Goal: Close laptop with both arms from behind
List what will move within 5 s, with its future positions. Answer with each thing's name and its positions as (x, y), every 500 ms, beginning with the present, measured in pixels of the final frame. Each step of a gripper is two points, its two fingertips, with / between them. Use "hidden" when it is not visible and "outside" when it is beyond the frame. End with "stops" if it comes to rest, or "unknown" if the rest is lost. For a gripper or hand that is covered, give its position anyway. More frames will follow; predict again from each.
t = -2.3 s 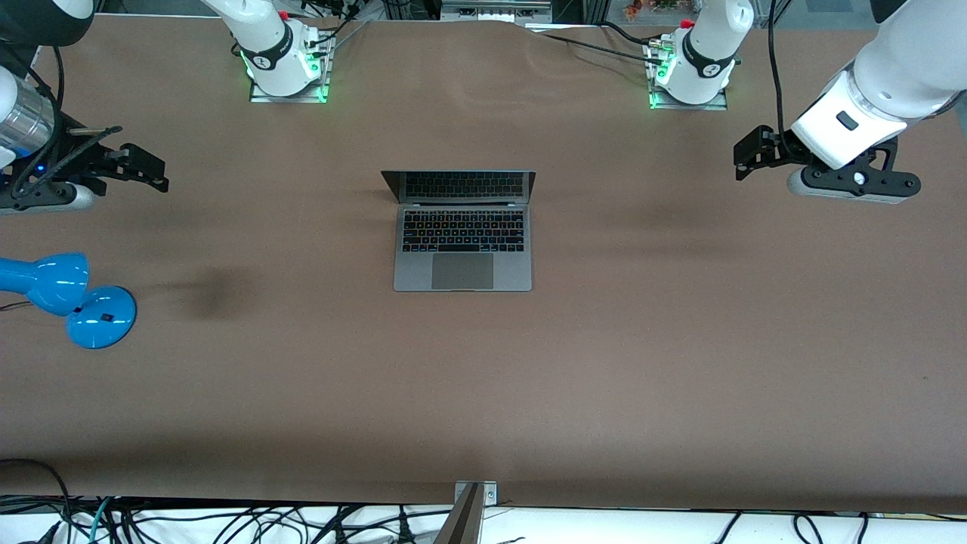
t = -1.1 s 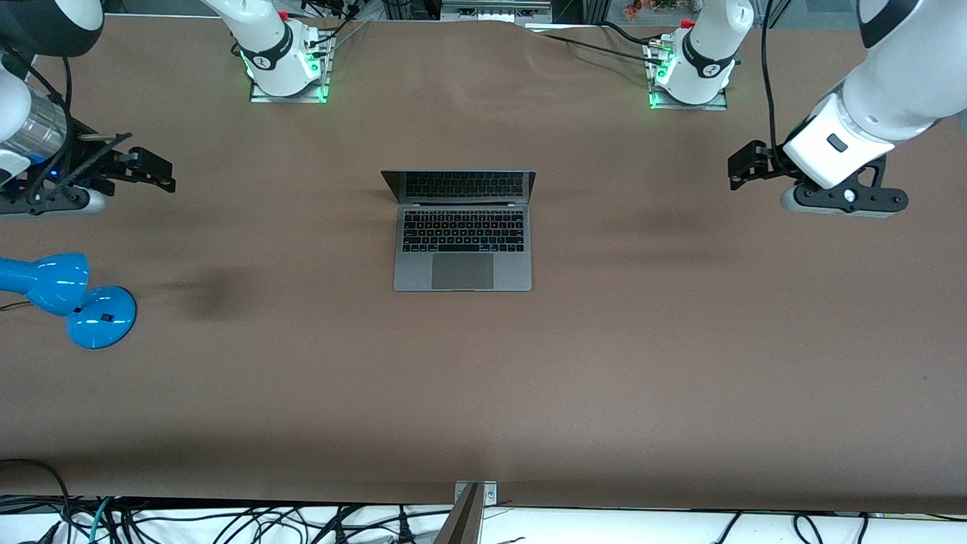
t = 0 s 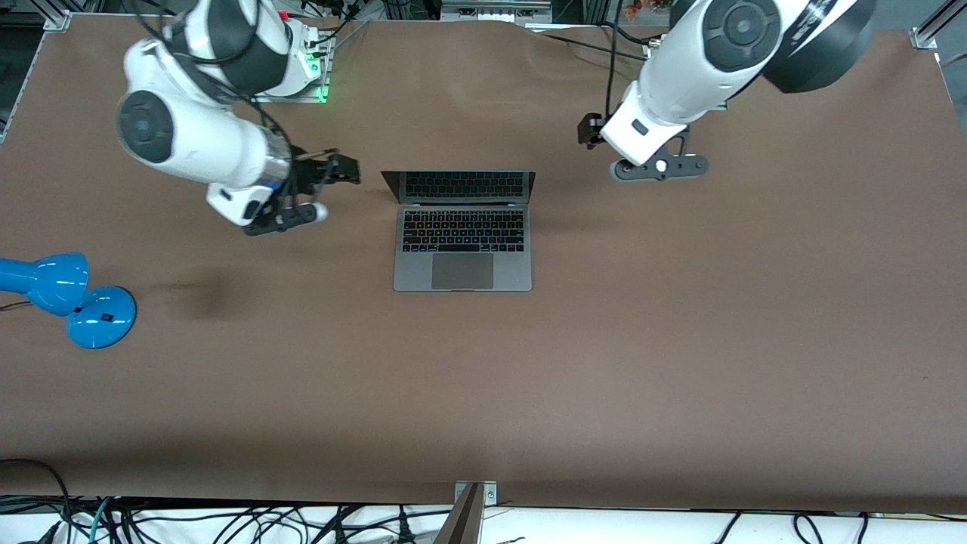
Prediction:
robot's left gripper: (588, 144)/(636, 141) (554, 125)/(563, 124) (536, 138)/(537, 138) (524, 153)/(525, 153) (518, 170)/(518, 170) (519, 187)/(519, 187) (524, 206)/(524, 206) (520, 226)/(521, 225) (524, 237)/(524, 237) (524, 241)/(524, 241) (523, 249)/(523, 249)
robot's right gripper: (315, 190)/(357, 179) (385, 170)/(401, 170) (399, 160)/(402, 161) (397, 157)/(399, 157) (394, 176)/(396, 176) (388, 199)/(390, 198) (392, 212)/(394, 212) (393, 231)/(395, 231) (393, 251)/(395, 251) (400, 266)/(402, 266) (402, 272)/(404, 272)

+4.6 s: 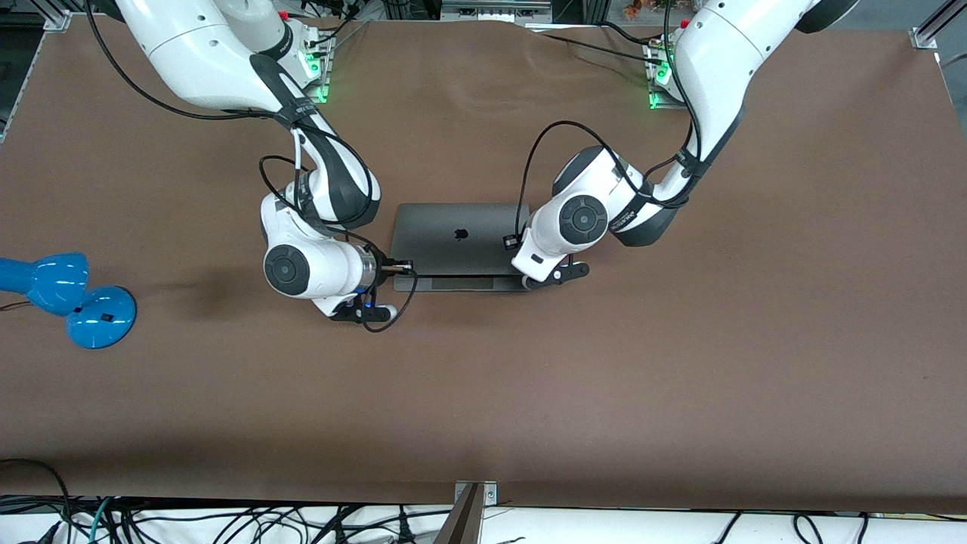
robot's left gripper: (523, 242)/(524, 242) (523, 250)/(523, 250) (522, 256)/(523, 256) (522, 260)/(522, 260) (522, 262)/(523, 262) (514, 266)/(535, 261) (507, 270)/(543, 260) (515, 269)/(555, 258) (559, 243)/(606, 234) (631, 228)/(684, 221) (693, 209)/(753, 208)
robot's right gripper: (400, 267)/(402, 267) (402, 273)/(404, 273) (402, 281)/(404, 281) (403, 284)/(405, 284) (405, 285)/(407, 285) (401, 291)/(413, 291) (346, 274)/(387, 271) (245, 232)/(296, 231) (181, 192)/(236, 196) (136, 176)/(193, 184) (113, 176)/(168, 188)

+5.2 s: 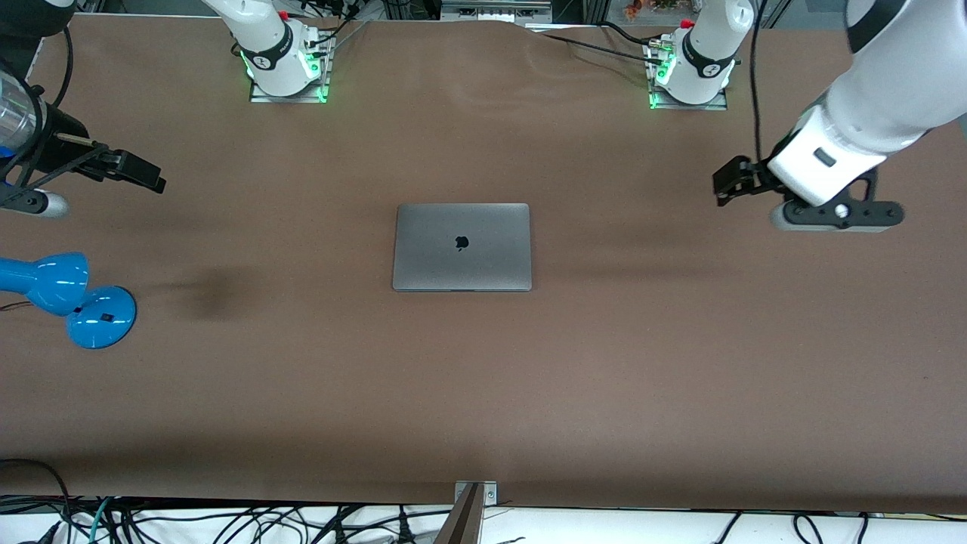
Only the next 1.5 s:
robot's left gripper: (719, 201)/(781, 202) (749, 158)/(812, 157) (800, 140)/(865, 140) (790, 149)/(854, 147)
robot's right gripper: (106, 177)/(161, 188) (94, 192)/(150, 202) stops

